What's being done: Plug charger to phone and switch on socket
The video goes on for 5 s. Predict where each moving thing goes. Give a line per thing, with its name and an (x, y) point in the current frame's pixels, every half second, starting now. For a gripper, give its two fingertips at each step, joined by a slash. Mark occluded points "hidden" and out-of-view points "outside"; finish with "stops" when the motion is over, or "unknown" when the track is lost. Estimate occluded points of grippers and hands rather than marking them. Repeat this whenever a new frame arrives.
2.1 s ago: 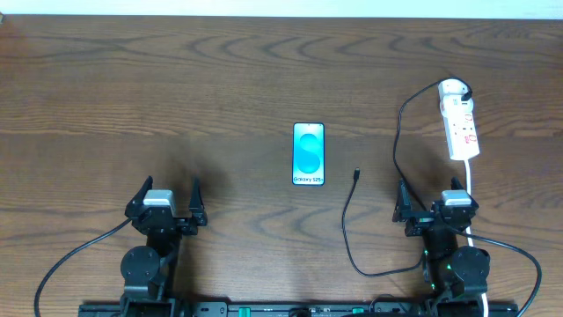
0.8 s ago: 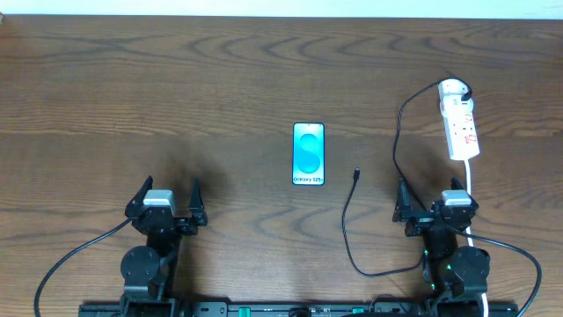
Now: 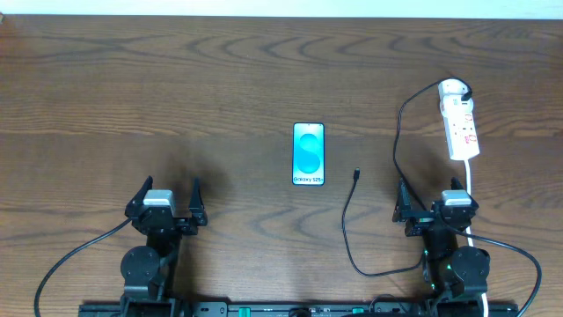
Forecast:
robot's left gripper: (152, 178)/(196, 180) (181, 177)/(218, 186) (177, 172)/(215, 182) (171, 152)/(211, 153) (216, 143)/(248, 138) (224, 147)/(266, 141) (258, 126)/(298, 127) (288, 118)/(327, 119) (292, 142)/(328, 142) (298, 145)/(334, 147) (296, 146)/(331, 149)

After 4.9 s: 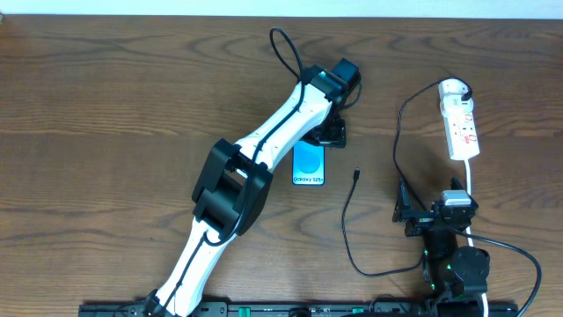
blue-screen Galaxy phone: (308, 154) (308, 154) (308, 154) (308, 154) (308, 154) (309, 155) (310, 155) (309, 156) (303, 158) (296, 159) (296, 159)
robot's left gripper: (297, 143)/(333, 146) (298, 145)/(333, 148) (294, 147)/(329, 150) (292, 152)/(327, 155) (295, 151)/(330, 154) (296, 152)/(329, 154) (296, 152)/(328, 155) (296, 153)/(328, 155) (285, 155)/(316, 157) (280, 145)/(318, 145) (281, 156)/(319, 156)

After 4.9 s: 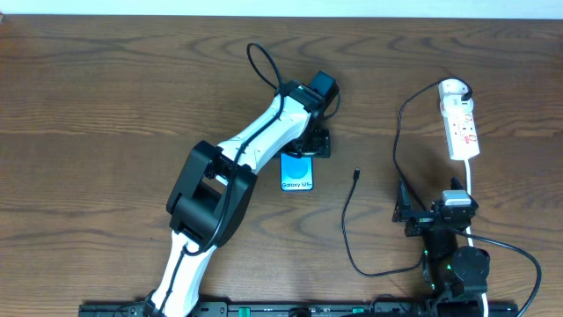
blue-screen Galaxy phone: (296, 159) (296, 159) (296, 159) (295, 161) (292, 162) (297, 163) (310, 144) (292, 119) (284, 107) (275, 102) (273, 101)
robot's left gripper: (281, 155)/(319, 156) (281, 159)/(318, 159) (283, 158)/(319, 159) (285, 158)/(316, 159) (280, 161)/(310, 160) (286, 163)/(316, 157) (302, 151)/(322, 131) (288, 125)/(295, 95) (281, 120)/(287, 87) (270, 113)/(274, 78) (270, 114)/(274, 79)
robot's right gripper: (401, 181)/(450, 179) (401, 181)/(450, 179) (401, 181)/(450, 179) (401, 181)/(450, 179) (401, 181)/(450, 179) (401, 181)/(450, 179) (401, 181)/(450, 179) (401, 181)/(450, 179) (401, 181)/(450, 179) (401, 181)/(450, 179) (399, 182)/(433, 165)

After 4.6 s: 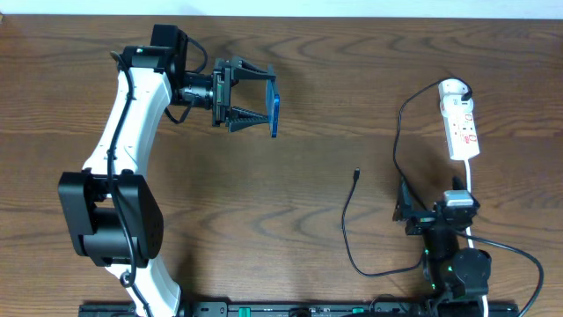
robot's right gripper: (402, 180)/(451, 178) (404, 179)/(441, 161) (372, 148)/(412, 131) (376, 139)/(416, 143) (377, 134)/(418, 141) (340, 84)/(391, 89) (270, 97)/(323, 89) (253, 105)/(308, 102) (261, 102)/(295, 104) (269, 99)/(287, 100) (269, 97)/(278, 98)

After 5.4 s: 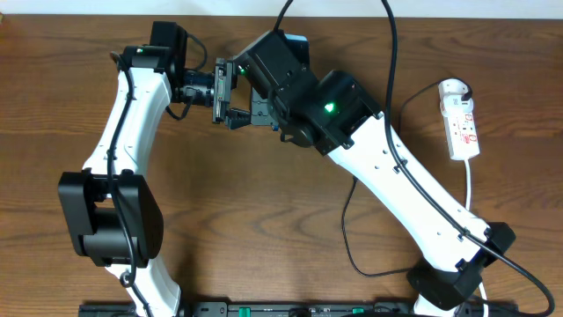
blue-screen Galaxy phone: (273, 97) (282, 84) (291, 73) (283, 79) (276, 84) (272, 87) (271, 87) (268, 86) (261, 78) (255, 74) (254, 74)
robot's left gripper: (269, 113)/(274, 77) (269, 118)/(274, 70) (270, 117)/(274, 70) (271, 112)/(273, 72) (271, 103)/(273, 81) (269, 93)/(270, 87) (269, 91)/(269, 88) (270, 89)/(270, 87) (261, 83)/(261, 81) (257, 81)/(258, 80) (256, 81)/(257, 80)
robot's right gripper: (272, 97)/(276, 97) (276, 92)/(276, 92) (296, 76)/(296, 76) (287, 82)/(287, 82) (278, 80)/(278, 80) (274, 84)/(274, 84) (270, 72)/(273, 87) (292, 24)/(320, 71) (387, 73)/(436, 99) (358, 148)/(383, 154) (348, 180)/(360, 184)

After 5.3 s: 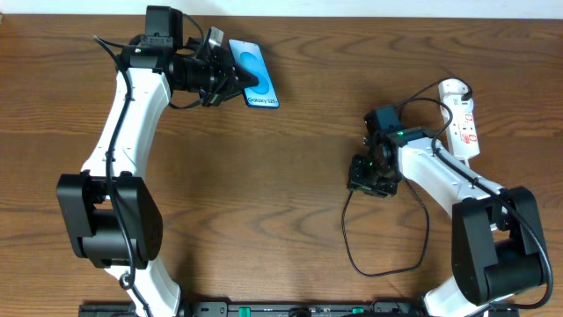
blue-screen Galaxy phone: (254, 74) (254, 74) (254, 74) (254, 74) (257, 66) (274, 44) (294, 33) (309, 32) (323, 31) (329, 34) (333, 39)
black charger cable: (405, 183) (405, 183) (405, 183) (405, 183) (403, 182) (394, 171) (386, 162) (382, 158) (377, 155) stops
robot's left gripper: (256, 81)/(257, 80) (256, 81)/(257, 80) (256, 81)/(257, 80) (256, 81)/(257, 80) (256, 81)/(257, 80) (276, 51)/(277, 51) (304, 30)/(305, 30) (329, 38)/(329, 38) (328, 44)/(329, 44) (330, 43)/(331, 42) (332, 49)/(332, 49)
robot's right gripper: (348, 186)/(361, 191) (348, 183)/(360, 187) (347, 181)/(357, 185) (349, 182)/(355, 184) (351, 183)/(351, 183) (340, 147)/(340, 147) (335, 130)/(335, 130) (335, 122)/(335, 122) (340, 122)/(340, 122) (334, 119)/(334, 119) (331, 116)/(331, 116)

